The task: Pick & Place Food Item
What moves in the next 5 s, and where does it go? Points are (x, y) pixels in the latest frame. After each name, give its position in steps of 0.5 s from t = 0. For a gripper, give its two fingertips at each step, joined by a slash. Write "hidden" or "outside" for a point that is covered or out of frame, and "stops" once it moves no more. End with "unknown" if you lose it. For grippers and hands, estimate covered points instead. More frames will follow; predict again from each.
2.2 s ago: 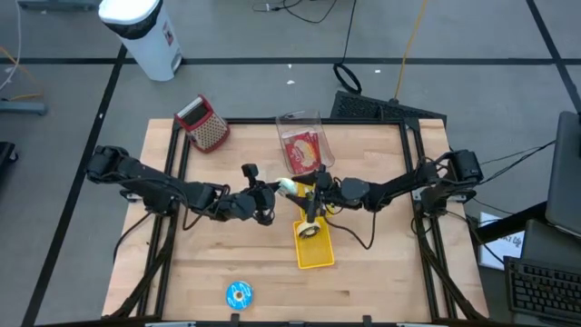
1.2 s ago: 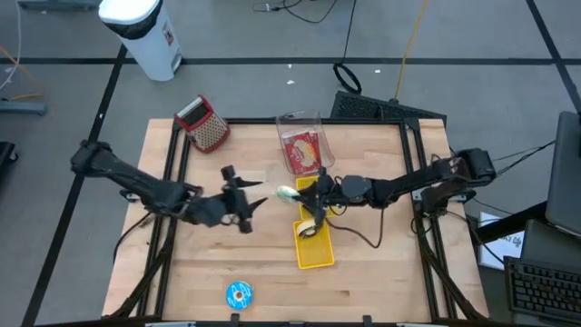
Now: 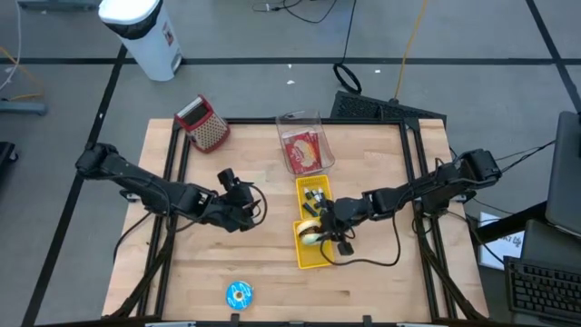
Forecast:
blue frosted donut: (239, 294) (239, 294) (239, 294) (239, 295) (242, 292) (261, 257) (288, 197) (293, 190) (294, 191) (294, 195) (298, 207)
robot's left gripper: (254, 183)/(261, 199) (254, 184)/(261, 198) (254, 220)/(255, 236) (240, 276)/(238, 291) (239, 279)/(237, 291) (260, 255)/(259, 257) (286, 191)/(287, 194) (287, 186)/(288, 189) (287, 187)/(288, 190) (287, 188)/(288, 191) (284, 190)/(286, 206)
robot's right gripper: (316, 241)/(315, 237) (316, 241)/(313, 230) (317, 242)/(313, 228) (321, 236)/(316, 222) (320, 234)/(315, 220) (319, 233)/(315, 219) (304, 204)/(307, 191) (297, 197)/(300, 181) (295, 193)/(298, 182) (297, 189)/(297, 188) (299, 192)/(299, 191)

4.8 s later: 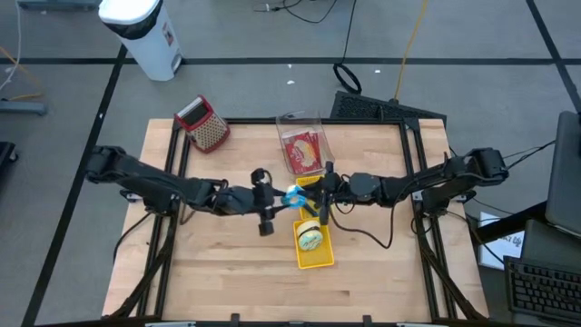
blue frosted donut: (294, 197) (303, 221) (312, 246) (316, 256) stops
robot's left gripper: (288, 195)/(290, 205) (274, 187)/(277, 207) (277, 188)/(281, 205) (278, 187)/(281, 205) (278, 187)/(281, 205) (276, 187)/(279, 206) (276, 187)/(279, 206) (276, 187)/(279, 205) (276, 187)/(279, 205) (242, 179)/(241, 200) (228, 185)/(227, 204)
robot's right gripper: (297, 189)/(298, 188) (309, 221)/(309, 220) (317, 253)/(317, 252) (316, 249)/(315, 246) (317, 251)/(313, 240) (323, 257)/(317, 243) (326, 263)/(321, 249) (320, 257)/(317, 243) (321, 239)/(319, 226) (345, 224)/(344, 208) (371, 206)/(371, 192)

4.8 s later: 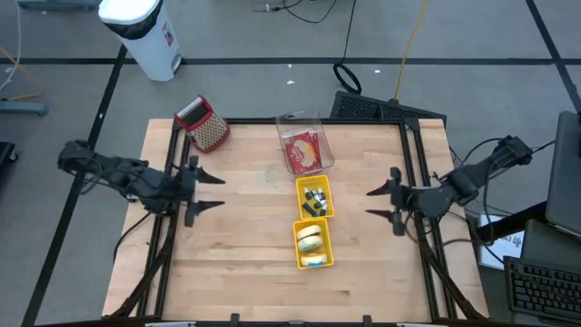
robot's left gripper: (226, 182)/(226, 201) (222, 189)/(219, 208) (222, 194)/(218, 212) stops
robot's right gripper: (366, 210)/(366, 196) (377, 198)/(377, 184) (391, 189)/(390, 176) (383, 191)/(383, 178) (372, 205)/(371, 192) (368, 209)/(367, 195) (363, 204)/(362, 191) stops

